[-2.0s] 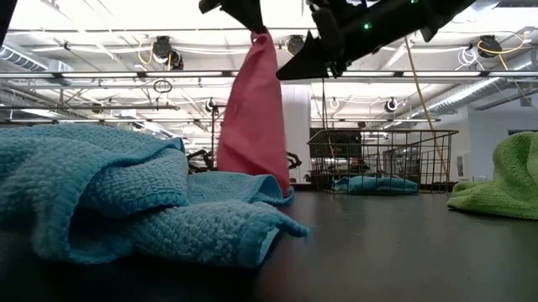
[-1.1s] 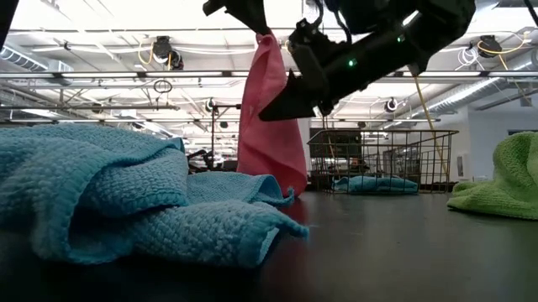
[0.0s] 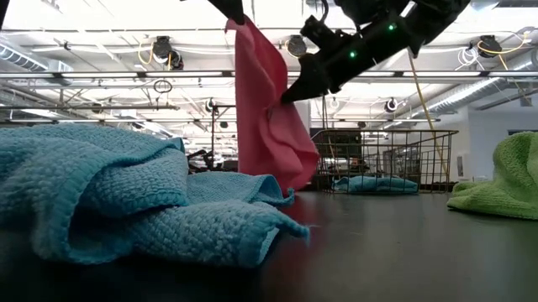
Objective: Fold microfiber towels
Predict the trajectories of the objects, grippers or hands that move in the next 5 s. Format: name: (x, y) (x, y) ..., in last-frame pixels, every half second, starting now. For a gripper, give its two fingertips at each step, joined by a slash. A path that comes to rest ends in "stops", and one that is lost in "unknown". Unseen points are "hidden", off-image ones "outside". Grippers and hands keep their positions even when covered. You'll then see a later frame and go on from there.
pink microfiber towel: (269, 123) (265, 126) (262, 129) (262, 130) (264, 131) (264, 132) (264, 132) (265, 132) (267, 132) (267, 132) (256, 132)
robot's left gripper: (240, 25)/(240, 25) (249, 26)/(249, 26) (251, 30)/(252, 30) (251, 31)/(252, 31) (256, 34)/(256, 34) (256, 35)/(256, 35) (256, 35)/(256, 35) (256, 35)/(256, 35) (257, 32)/(257, 32) (249, 35)/(249, 35) (250, 37)/(250, 37)
robot's right gripper: (281, 101)/(283, 100) (279, 100)/(280, 100) (285, 106)/(286, 106) (273, 83)/(274, 84) (275, 64)/(276, 64) (278, 50)/(280, 50) (269, 38)/(274, 40) (271, 52)/(277, 54) (277, 70)/(282, 70) (300, 101)/(304, 100) (275, 69)/(279, 73)

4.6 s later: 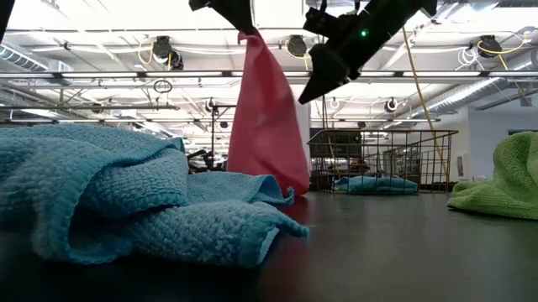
pink microfiber towel: (266, 133) (254, 132) (266, 132) (270, 132) (277, 133) (272, 132) (274, 130) (267, 132) (263, 133) (263, 133) (272, 133)
robot's left gripper: (249, 35)/(250, 35) (250, 37)/(250, 37) (260, 34)/(260, 33) (260, 32)/(260, 31) (255, 34)/(255, 33) stops
robot's right gripper: (301, 103)/(305, 101) (268, 56)/(273, 60) (253, 78)/(258, 81) (278, 110)/(283, 108) (299, 117)/(302, 113) (301, 117)/(304, 113) (305, 102)/(308, 98) (301, 94)/(305, 93) (275, 61)/(276, 62) (264, 105)/(264, 105) (293, 102)/(293, 102)

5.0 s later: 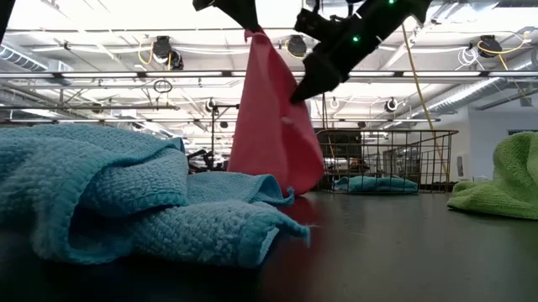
robot's left gripper: (255, 33)/(255, 33) (255, 33)/(255, 32) (255, 32)/(256, 32) (260, 31)/(260, 31) (278, 16)/(278, 16) (236, 35)/(236, 35) (250, 23)/(250, 23) (246, 18)/(246, 18) (261, 34)/(261, 34) (262, 37)/(262, 37) (244, 29)/(244, 29)
robot's right gripper: (293, 102)/(293, 102) (300, 111)/(301, 111) (302, 128)/(303, 130) (292, 114)/(293, 118) (290, 122)/(291, 123) (305, 142)/(306, 142) (308, 146)/(309, 146) (309, 89)/(310, 90) (304, 68)/(304, 69) (268, 126)/(268, 126) (287, 104)/(287, 104)

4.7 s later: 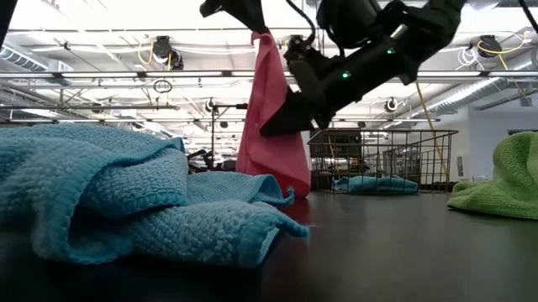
pink microfiber towel: (272, 133) (263, 129) (256, 128) (259, 136) (263, 137) (263, 138) (267, 139) (273, 140) stops
robot's left gripper: (262, 34)/(262, 33) (245, 19)/(245, 19) (260, 18)/(260, 17) (264, 27)/(265, 26) (264, 30)/(264, 30) stops
robot's right gripper: (262, 132)/(262, 132) (297, 91)/(297, 91) (296, 86)/(296, 86) (296, 79)/(296, 79) (280, 119)/(281, 124) (234, 128)/(239, 130) (258, 149)/(263, 144) (289, 144)/(293, 140) (302, 144)/(307, 139) (301, 141)/(306, 136) (300, 132)/(305, 126)

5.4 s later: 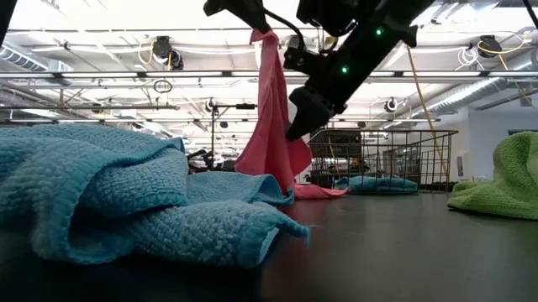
pink microfiber towel: (275, 141) (276, 141) (282, 125) (269, 122) (266, 148) (278, 162) (290, 165) (287, 174) (288, 178) (289, 182) (289, 187)
robot's left gripper: (264, 32)/(264, 32) (250, 39)/(250, 39) (227, 55)/(228, 55) (209, 72)/(209, 73) (181, 129)/(181, 129) (146, 160)/(146, 160) (137, 162)/(137, 162) (188, 162)/(188, 162) (224, 155)/(224, 155) (220, 155)/(223, 156) (218, 154)/(223, 156)
robot's right gripper: (290, 140)/(295, 136) (294, 119)/(294, 119) (322, 62)/(322, 62) (318, 61)/(318, 61) (325, 97)/(325, 97) (362, 131)/(362, 131) (380, 133)/(380, 133) (360, 153)/(360, 153) (354, 165)/(354, 165) (362, 168)/(362, 168) (380, 169)/(379, 167)

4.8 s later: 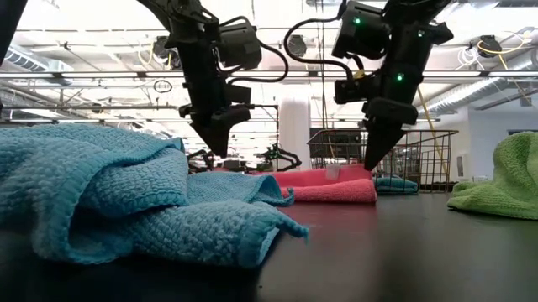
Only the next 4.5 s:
pink microfiber towel: (289, 185) (288, 191) (291, 193) (293, 194) stops
robot's left gripper: (219, 154)/(224, 156) (219, 157)/(225, 159) (193, 191)/(197, 192) (191, 200)/(191, 200) (191, 197)/(191, 197) (200, 184)/(201, 184) (195, 184)/(198, 185) stops
robot's right gripper: (369, 170)/(369, 169) (391, 148)/(391, 147) (345, 159)/(345, 159) (369, 202)/(369, 202) (386, 174)/(386, 174) (390, 155)/(390, 155) (390, 154)/(389, 155) (406, 170)/(397, 172) (419, 194)/(405, 193) (401, 181)/(388, 180)

